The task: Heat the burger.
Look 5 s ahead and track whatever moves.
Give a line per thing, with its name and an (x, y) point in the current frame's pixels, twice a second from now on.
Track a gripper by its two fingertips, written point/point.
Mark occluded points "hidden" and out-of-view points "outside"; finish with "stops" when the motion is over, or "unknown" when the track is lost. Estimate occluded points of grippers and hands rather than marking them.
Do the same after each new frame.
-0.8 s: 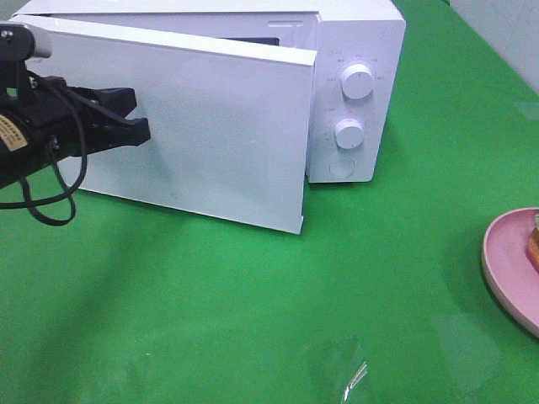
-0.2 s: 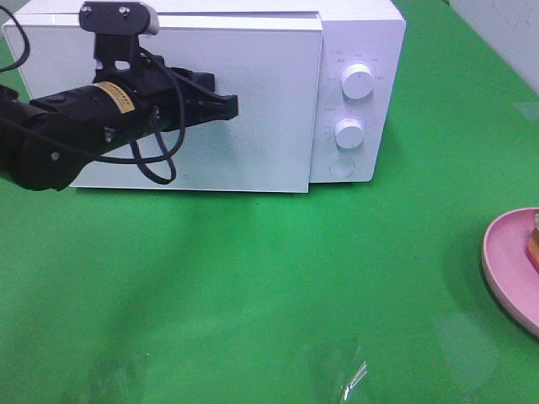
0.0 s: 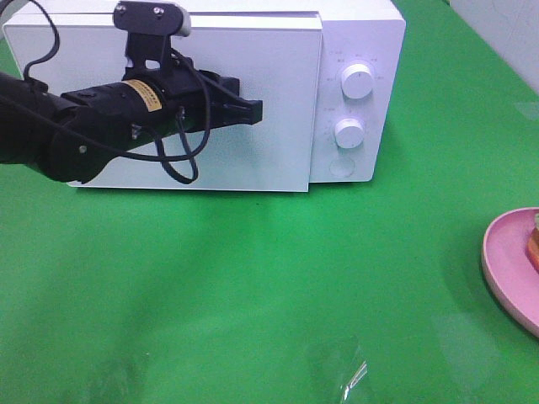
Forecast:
black robot gripper: (238, 88)/(260, 111) (272, 86)/(296, 109) (275, 108)/(300, 118) (271, 135)/(296, 130) (151, 216)/(241, 239) (67, 200)/(162, 215) outside outside outside outside outside

